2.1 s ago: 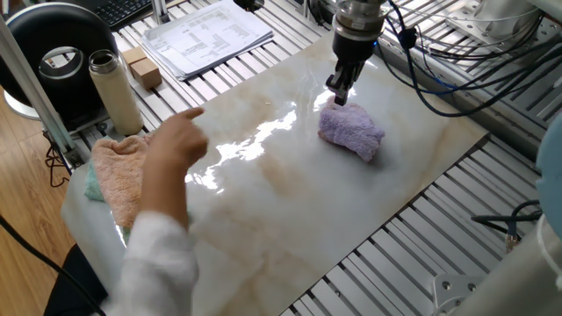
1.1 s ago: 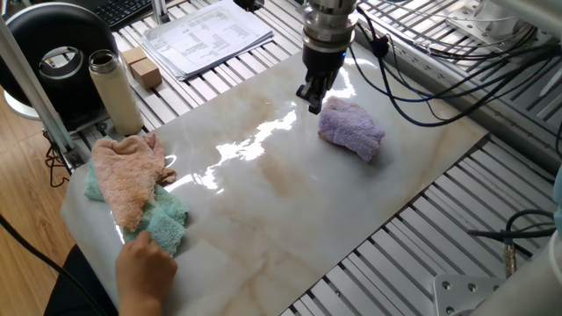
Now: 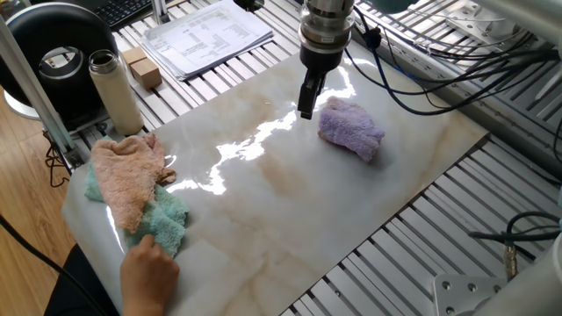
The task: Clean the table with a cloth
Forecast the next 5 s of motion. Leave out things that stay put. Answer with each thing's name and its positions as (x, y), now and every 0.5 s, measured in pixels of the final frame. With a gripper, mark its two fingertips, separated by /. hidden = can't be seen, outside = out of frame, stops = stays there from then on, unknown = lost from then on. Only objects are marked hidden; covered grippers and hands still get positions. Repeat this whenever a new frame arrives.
purple cloth: (351, 129) (351, 129) (351, 129) (351, 129) (351, 129) (350, 131) (343, 129) (328, 126) (320, 130) (310, 125) (302, 120)
gripper: (305, 117)/(318, 89) (308, 115)/(320, 85) (319, 118)/(330, 89) (327, 122)/(341, 94) (331, 126)/(344, 98) (329, 132)/(340, 109) (321, 125)/(321, 125) (298, 120)/(298, 120) (298, 121)/(298, 120) (288, 116)/(289, 116) (278, 105)/(279, 105)

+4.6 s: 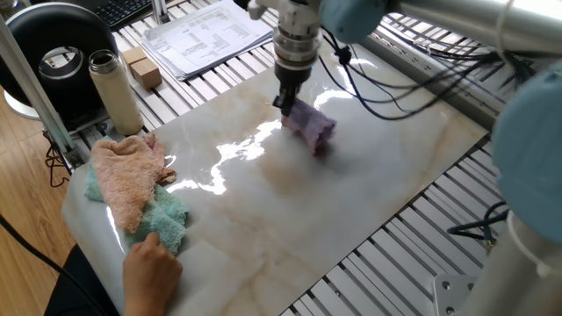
purple cloth: (308, 124) (301, 119) (293, 115) (285, 110) (279, 106) (271, 102) (276, 102) (276, 103) (272, 104) (280, 108) (294, 111)
gripper: (285, 113)/(286, 113) (277, 104)/(277, 104) (268, 101)/(268, 100) (259, 95)/(260, 95) (255, 92)/(255, 92) (244, 90)/(244, 90) (257, 90)/(257, 90) (253, 91)/(253, 90) (246, 97)/(246, 96) (259, 100)/(259, 99) (275, 102)/(275, 102)

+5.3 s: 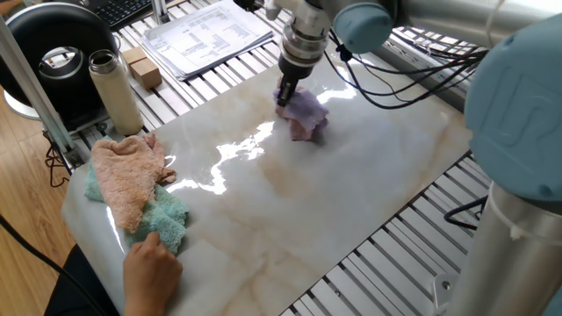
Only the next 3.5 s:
purple cloth: (302, 112) (304, 115) (307, 119) (318, 128) (327, 134) stops
gripper: (281, 103)/(281, 103) (283, 100)/(283, 100) (285, 110)/(285, 110) (304, 120)/(304, 120) (307, 121)/(307, 121) (307, 119)/(307, 119) (295, 127)/(312, 104) (315, 105)/(316, 104)

